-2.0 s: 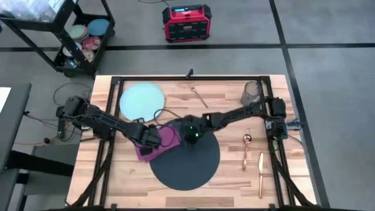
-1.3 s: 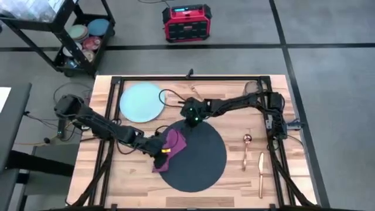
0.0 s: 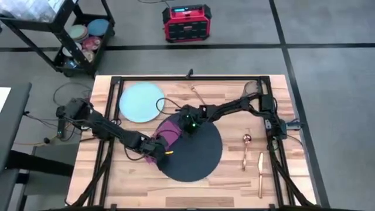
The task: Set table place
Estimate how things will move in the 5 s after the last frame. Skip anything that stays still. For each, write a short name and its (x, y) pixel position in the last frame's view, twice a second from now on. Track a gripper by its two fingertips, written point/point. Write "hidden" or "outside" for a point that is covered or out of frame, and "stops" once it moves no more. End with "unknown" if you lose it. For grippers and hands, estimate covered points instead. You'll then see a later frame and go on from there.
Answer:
dark round placemat: (187, 147) (194, 158) (202, 154) (212, 148) (216, 145) stops
purple folded napkin: (162, 142) (167, 148) (178, 145) (184, 143) (186, 142) (186, 143) (191, 145) (193, 145) (193, 145) (185, 148) (172, 153)
left gripper: (156, 163)/(159, 164) (155, 153)/(162, 153) (161, 164)/(166, 164) (178, 164)/(183, 164) (175, 160)/(180, 160) (168, 161)/(173, 160) (171, 163)/(175, 162) (176, 154)/(181, 153) (176, 147)/(181, 146) (171, 153)/(175, 152) (164, 163)/(168, 162)
right gripper: (184, 134)/(190, 135) (191, 149)/(197, 150) (199, 144)/(205, 146) (201, 139)/(207, 141) (201, 138)/(207, 140) (202, 135)/(208, 138) (203, 132)/(208, 134) (204, 134)/(210, 137) (212, 136)/(218, 137) (210, 137)/(217, 138) (199, 139)/(206, 141)

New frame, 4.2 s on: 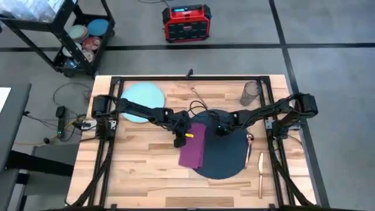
purple folded napkin: (193, 145) (180, 150) (167, 154) (155, 158) (170, 151) (170, 151) (170, 152) (165, 155) stops
left gripper: (175, 147)/(180, 146) (168, 157)/(172, 156) (161, 167)/(165, 166) (155, 176)/(158, 175) (170, 164)/(174, 162) (155, 176)/(159, 175) (162, 183)/(166, 182) (156, 178)/(160, 178) (154, 154)/(158, 152) (156, 156)/(161, 155) (154, 165)/(159, 163)
right gripper: (217, 135)/(223, 136) (206, 138)/(213, 139) (195, 140)/(202, 142) (185, 142)/(193, 145) (192, 138)/(202, 141) (185, 141)/(195, 144) (179, 136)/(189, 138) (179, 141)/(189, 142) (181, 159)/(193, 162) stops

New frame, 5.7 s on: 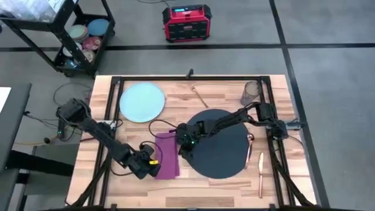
purple folded napkin: (167, 156) (170, 157) (171, 158) (169, 157) (168, 157) (168, 158) (169, 158) (171, 159) (151, 164) (140, 160) (136, 162)
left gripper: (152, 176)/(156, 174) (155, 174)/(159, 172) (156, 173)/(161, 171) (161, 173)/(165, 172) (165, 172)/(168, 171) (166, 169)/(169, 168) (165, 168)/(168, 167) (164, 168)/(168, 166) (144, 171)/(148, 170) (137, 172)/(141, 171) (136, 185)/(142, 183)
right gripper: (179, 155)/(190, 160) (181, 156)/(191, 160) (182, 159)/(191, 164) (182, 161)/(191, 166) (181, 160)/(191, 165) (181, 159)/(191, 162) (183, 154)/(193, 157) (185, 149)/(195, 152) (196, 145)/(204, 149) (197, 142)/(205, 145) (199, 140)/(208, 142)

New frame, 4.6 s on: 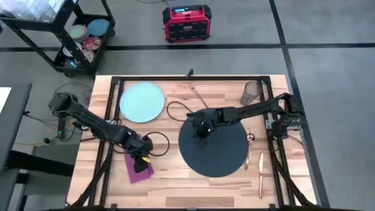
dark round placemat: (213, 142) (213, 142) (213, 144) (195, 152) (185, 149) stops
copper knife: (261, 174) (261, 174) (261, 174) (261, 174) (261, 174) (261, 174) (261, 174) (261, 174) (261, 174) (256, 174) (250, 174)
left gripper: (136, 172)/(140, 171) (137, 188)/(142, 186) (133, 181)/(138, 179) (141, 164)/(146, 162) (150, 151)/(155, 150) (161, 147)/(166, 147) (172, 144)/(177, 144) stops
right gripper: (197, 142)/(206, 145) (200, 139)/(209, 142) (213, 137)/(217, 138) (196, 144)/(200, 145) (189, 129)/(196, 132) (216, 149)/(222, 153) (243, 169)/(248, 173) (250, 177)/(256, 182) (256, 186)/(263, 191) (252, 183)/(259, 188) (244, 178)/(251, 182)

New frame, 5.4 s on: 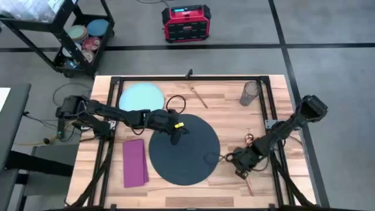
copper spoon: (245, 149) (243, 145) (240, 142) (238, 138) stops
copper knife: (245, 174) (244, 173) (242, 172) (241, 171) (241, 171) (240, 171) (239, 169) (237, 162) (236, 151) stops
left gripper: (171, 145)/(176, 145) (175, 151)/(180, 151) (179, 157)/(184, 156) (183, 163)/(188, 162) (185, 164)/(190, 162) (185, 164)/(190, 163) (185, 164)/(190, 163) (185, 164)/(190, 163) (183, 163)/(189, 162) (178, 160)/(184, 160) (173, 157)/(179, 157)
right gripper: (237, 173)/(244, 178) (239, 175)/(246, 180) (240, 176)/(247, 181) (242, 177)/(248, 183) (244, 182)/(251, 188) (244, 186)/(250, 191) (241, 183)/(246, 189) (238, 175)/(243, 181) (236, 160)/(241, 166) (233, 154)/(238, 158) (229, 147)/(234, 151)

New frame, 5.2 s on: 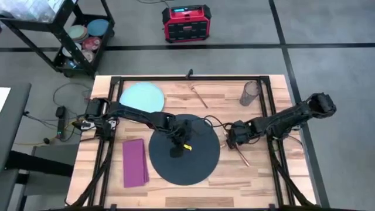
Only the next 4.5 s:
dark round placemat: (185, 149) (184, 149) (184, 149) (184, 149) (184, 149) (184, 149) (179, 151) (177, 150) (178, 147) (178, 147)
purple folded napkin: (135, 163) (135, 163) (135, 163) (135, 163) (135, 163) (135, 163) (133, 164) (130, 166) (127, 167) (127, 167)
copper spoon: (238, 138) (233, 129) (228, 120) (226, 117) stops
left gripper: (171, 155)/(178, 156) (171, 153)/(178, 154) (171, 150)/(179, 151) (175, 145)/(182, 145) (179, 143)/(184, 143) (181, 143)/(185, 143) (169, 145)/(173, 145) (169, 141)/(174, 142) (181, 135)/(186, 135) (183, 135)/(188, 135)
right gripper: (228, 144)/(233, 148) (224, 138)/(228, 143) (220, 132)/(223, 138) (219, 136)/(222, 142) (220, 140)/(223, 147) (228, 147)/(232, 153) (234, 152)/(238, 158) (234, 151)/(237, 157) (231, 148)/(235, 154) (225, 141)/(229, 148)

